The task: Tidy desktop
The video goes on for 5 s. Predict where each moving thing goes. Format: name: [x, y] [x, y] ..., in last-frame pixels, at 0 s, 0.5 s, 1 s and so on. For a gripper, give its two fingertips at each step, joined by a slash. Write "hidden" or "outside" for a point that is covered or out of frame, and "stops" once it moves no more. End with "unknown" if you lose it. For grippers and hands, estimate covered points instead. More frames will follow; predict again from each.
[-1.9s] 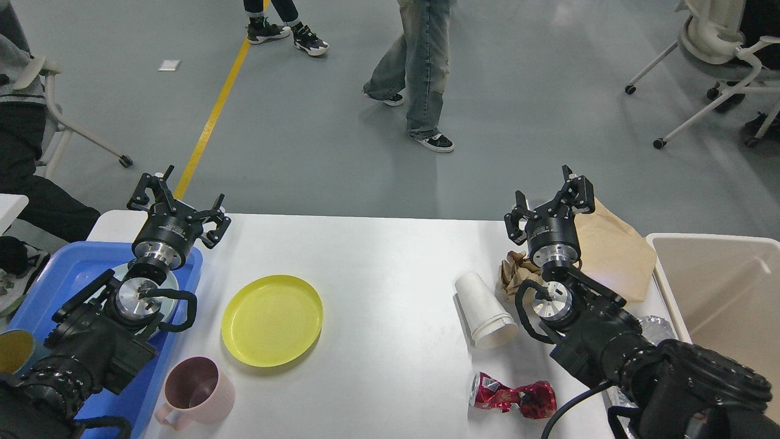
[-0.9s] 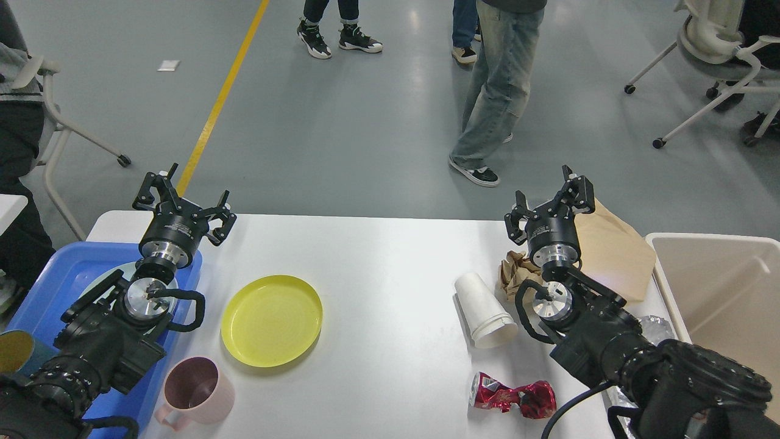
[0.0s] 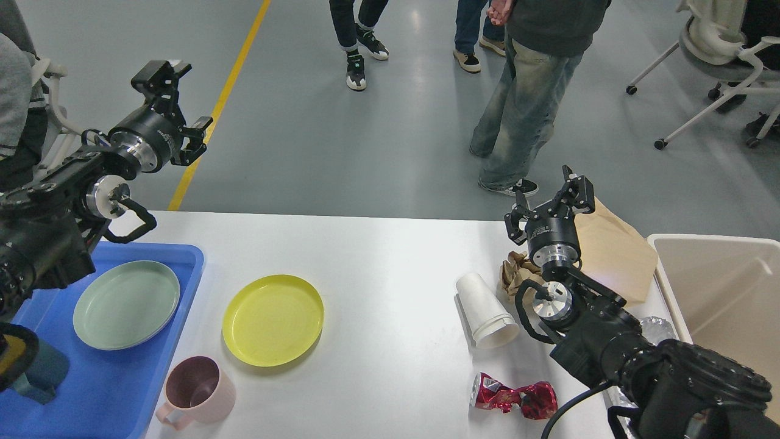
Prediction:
pink mug: [197, 393] [197, 393] [197, 393] [197, 393] [197, 393] [197, 393] [197, 393] [197, 393] [197, 393] [197, 395] [182, 387]
robot's left gripper: [186, 68]/[205, 117] [220, 86]/[195, 122] [240, 185]/[192, 200] [235, 188]/[177, 193] [227, 252]/[164, 261] [171, 351]/[110, 343] [169, 376]/[113, 368] [183, 385]/[129, 382] [190, 393]/[151, 392] [180, 397]/[180, 397] [167, 398]/[167, 398]

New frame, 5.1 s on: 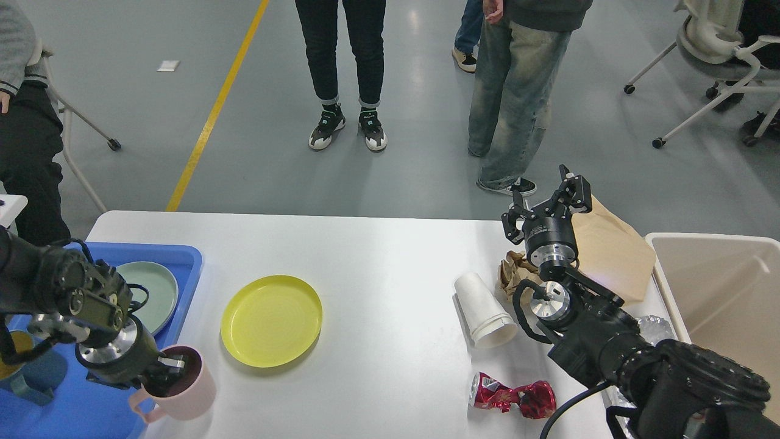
pink mug: [178, 384] [139, 312] [105, 322] [86, 350] [90, 370] [95, 389] stops
robot's left gripper: [160, 390]/[160, 390] [117, 316]/[117, 316] [81, 327]/[81, 327] [60, 368]/[60, 368] [86, 383]/[56, 383] [66, 357]/outside [137, 252]/[81, 276] [132, 243]/[79, 270] [149, 227]/[96, 251] [156, 243]/[103, 266] [161, 263]/[108, 285]

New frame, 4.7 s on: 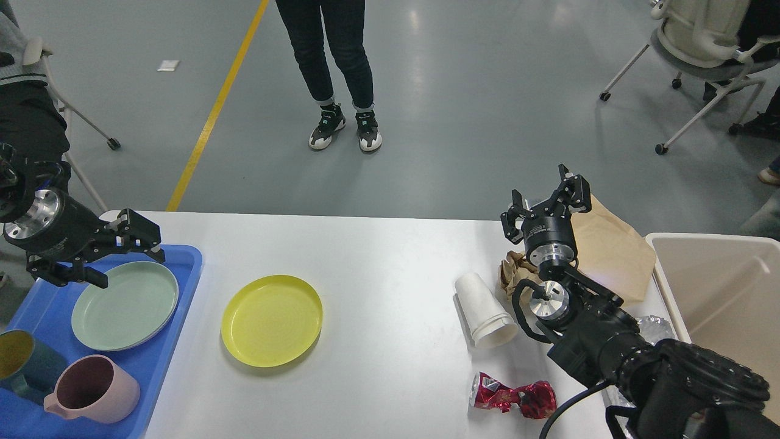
yellow plate: [272, 321] [272, 321] [272, 321] [272, 321] [272, 321] [272, 321] [268, 323] [264, 326] [241, 310] [180, 288] [118, 267]
robot's left gripper: [162, 259]/[109, 280] [171, 268]/[118, 291] [188, 285]/[137, 308] [219, 299]/[173, 321] [249, 338]/[212, 361] [240, 344]/[220, 357] [227, 344]/[214, 352] [221, 350]/[221, 350] [192, 332]/[192, 332] [111, 289]/[111, 289] [29, 275]/[29, 275]

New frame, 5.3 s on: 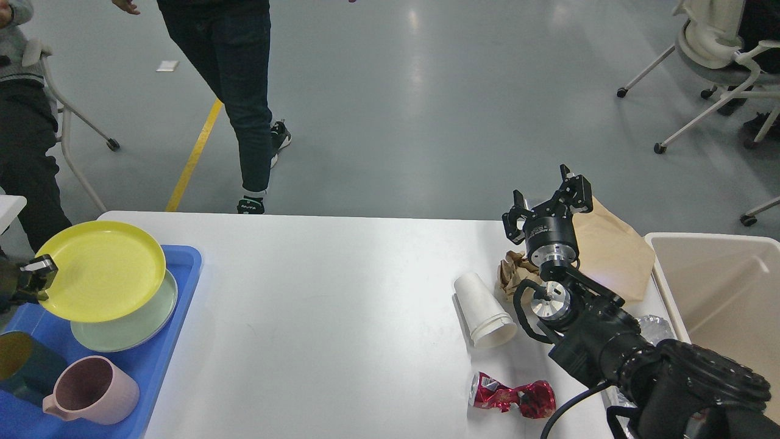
yellow plate: [100, 271] [104, 279] [109, 286] [115, 277] [116, 287] [118, 290] [121, 290] [122, 293] stops
robot's left gripper: [35, 296]/[35, 296] [45, 304]/[45, 304] [57, 311]/[49, 317] [81, 289]/[35, 322] [82, 298]/[34, 332] [84, 301]/[36, 335] [74, 312]/[59, 323] [89, 301]/[39, 336] stops

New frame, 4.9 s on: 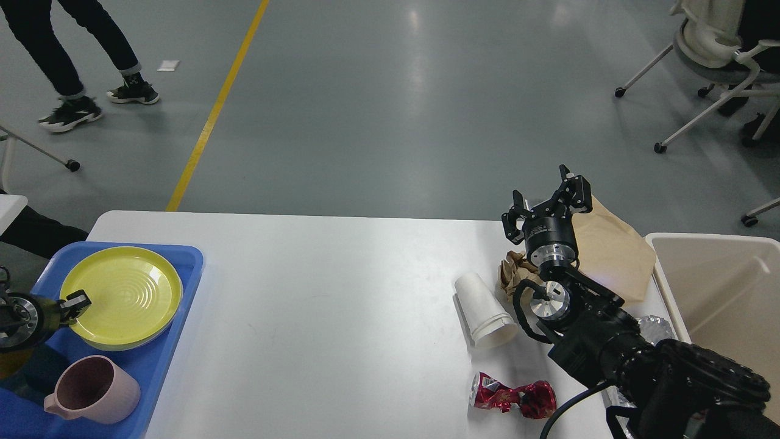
yellow plate: [122, 296] [122, 299] [127, 308] stops
robot's left gripper: [85, 305]/[36, 332] [69, 322]/[62, 325] [92, 312]/[37, 339] [85, 305]/[29, 333] [63, 207]/[24, 247] [59, 99]/[63, 153] [120, 75]/[150, 125] [129, 105]/[159, 151] [162, 137]/[190, 179] [173, 169]/[201, 208] [171, 165]/[201, 203]

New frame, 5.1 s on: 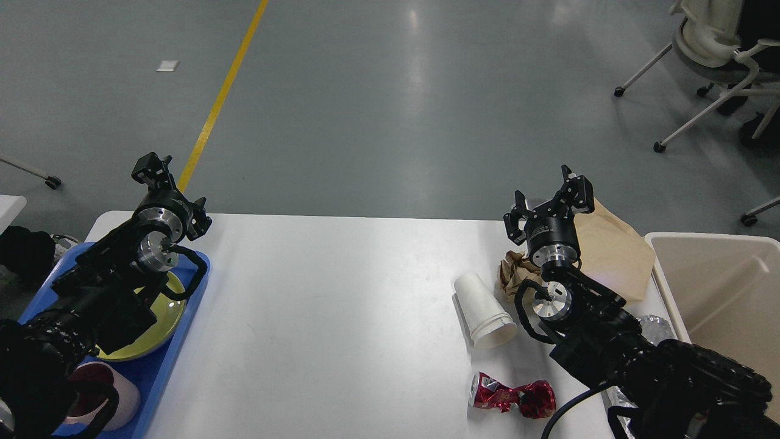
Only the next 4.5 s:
robot's left gripper: [168, 163]/[199, 201] [141, 145]/[177, 179] [161, 142]/[198, 176] [180, 166]/[222, 196] [178, 182]/[220, 213] stops
robot's right gripper: [560, 164]/[518, 188] [560, 164]/[518, 188] [560, 164]/[518, 188] [560, 164]/[518, 188] [560, 164]/[518, 188] [560, 164]/[518, 188] [559, 164]/[517, 188] [560, 164]/[518, 188] [538, 60]/[510, 102] [548, 25]/[565, 65]

